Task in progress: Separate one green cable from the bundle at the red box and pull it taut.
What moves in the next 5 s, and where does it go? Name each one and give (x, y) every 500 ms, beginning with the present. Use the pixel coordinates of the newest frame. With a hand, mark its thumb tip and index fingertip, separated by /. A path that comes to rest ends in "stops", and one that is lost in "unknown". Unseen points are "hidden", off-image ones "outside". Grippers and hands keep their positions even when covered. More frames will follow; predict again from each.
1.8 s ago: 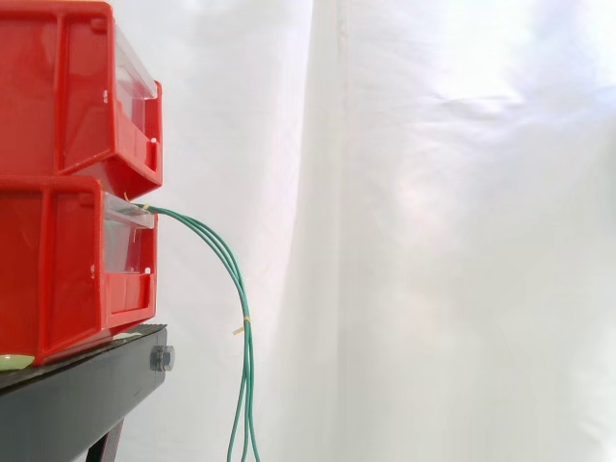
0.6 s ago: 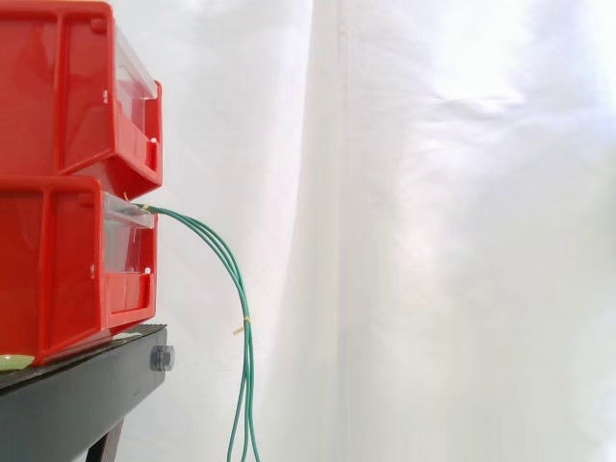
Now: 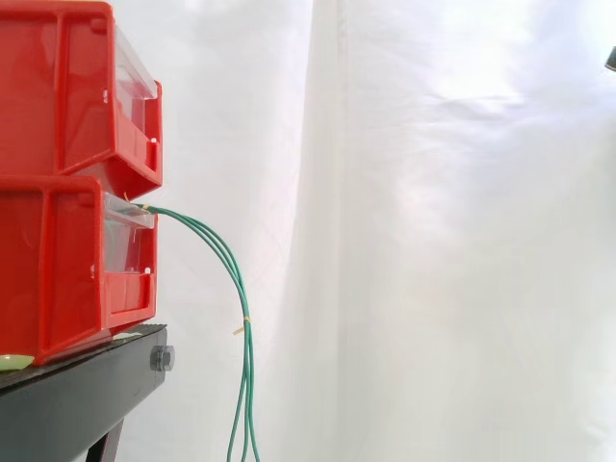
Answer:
five-fingered robot hand: (614, 0)/(614, 40) (614, 0)/(568, 87) (569, 36)/(486, 162) (522, 72)/(403, 238) (478, 75)/(354, 245) (456, 97)/(329, 259) (437, 149)/(304, 303) (419, 183)/(279, 331) (402, 190)/(252, 334) (388, 195)/(231, 341) (377, 191)/(215, 340)

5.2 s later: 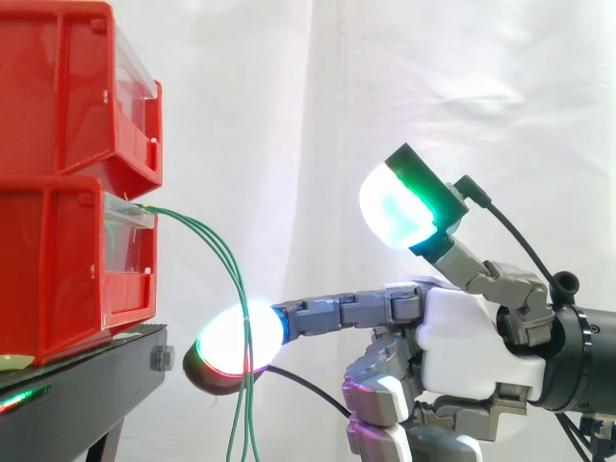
green cable bundle: (244, 306) (244, 306) (246, 306) (249, 306) (253, 305) (251, 305) (254, 305) (259, 304) (267, 303) (279, 301) (303, 288)
five-fingered robot hand: (372, 188)/(209, 337) (360, 182)/(190, 339) (352, 182)/(179, 346) (348, 184)/(175, 354) (345, 178)/(169, 354) (339, 178)/(165, 360) (338, 181)/(167, 370) (338, 203)/(178, 396) (341, 199)/(193, 397) (346, 177)/(210, 379) (359, 145)/(236, 347)

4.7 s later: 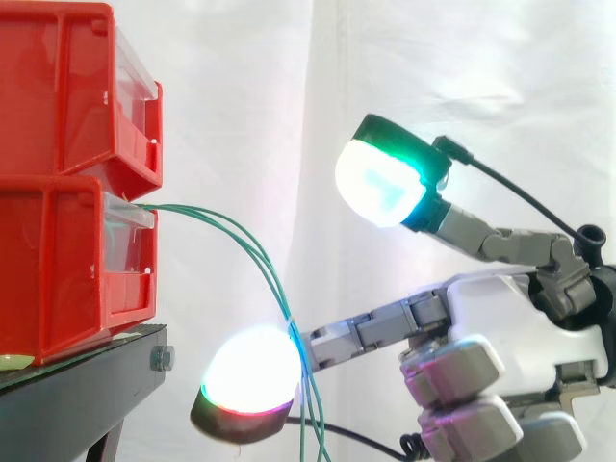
green cable bundle: (283, 300) (317, 280) (351, 260) (378, 244) (394, 235) (410, 227) (414, 214) (408, 200) (402, 187) (391, 183) (387, 181)
five-fingered robot hand: (347, 168)/(217, 373) (367, 129)/(249, 330) (386, 90)/(282, 287) (397, 67)/(311, 257) (397, 70)/(335, 244) (396, 72)/(360, 230) (392, 79)/(369, 211) (387, 88)/(369, 188) (382, 97)/(366, 169) (379, 108)/(351, 168) (380, 107)/(345, 169)

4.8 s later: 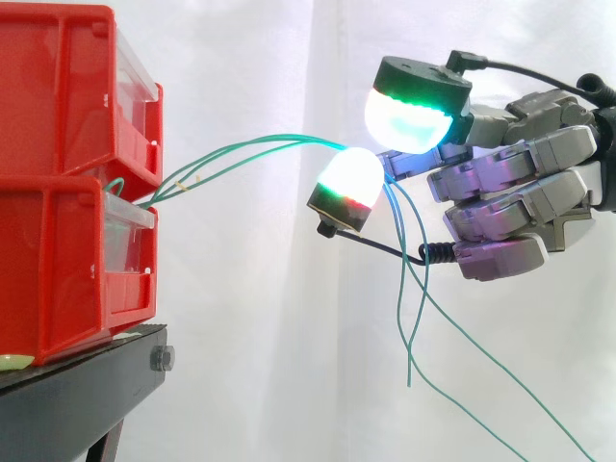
green cable bundle: (387, 181) (388, 182) (388, 183) (389, 183) (390, 182) (391, 180) (391, 178) (377, 195) (377, 214) (375, 223) (373, 231)
five-fingered robot hand: (380, 118)/(345, 168) (379, 91)/(346, 170) (377, 64)/(348, 171) (380, 100)/(349, 170) (373, 104)/(351, 169) (369, 102)/(352, 167) (372, 132)/(352, 165) (363, 169)/(346, 209) (367, 197)/(349, 241) (369, 225)/(354, 262) (370, 253)/(357, 281)

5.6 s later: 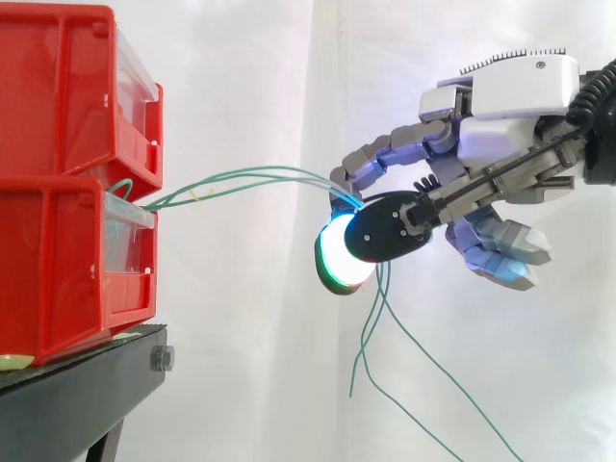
green cable bundle: (365, 214) (355, 185) (352, 177) (352, 184) (350, 177) (360, 198) (379, 236) (398, 275) (405, 273) (419, 253) (436, 260)
five-fingered robot hand: (357, 244)/(346, 263) (335, 205)/(325, 221) (328, 200)/(321, 208) (334, 218)/(324, 214) (331, 207)/(322, 195) (348, 232)/(338, 223) (379, 279)/(366, 281) (410, 326)/(394, 339) (418, 321)/(401, 336) (432, 289)/(417, 311) (458, 294)/(447, 327)

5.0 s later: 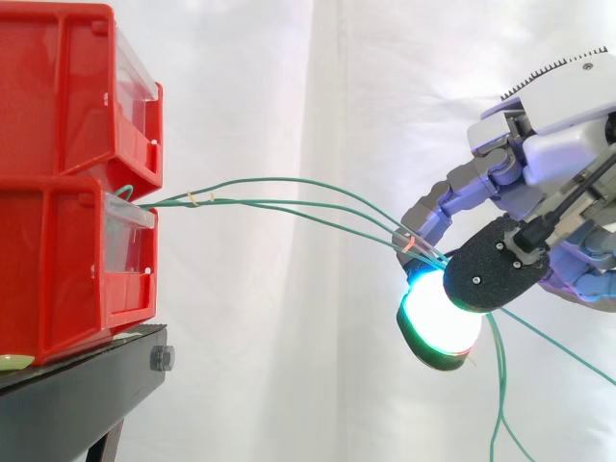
green cable bundle: (436, 260) (442, 239) (448, 221) (444, 209) (444, 216) (450, 219) (442, 210) (445, 201) (448, 192) stops
five-fingered robot hand: (458, 294)/(447, 327) (465, 261)/(454, 307) (470, 236)/(461, 288) (459, 220)/(457, 269) (459, 228)/(460, 275) (464, 228)/(465, 273) (457, 221)/(456, 270) (458, 207)/(456, 255) (459, 193)/(455, 239) (459, 180)/(457, 234) (459, 167)/(459, 233)

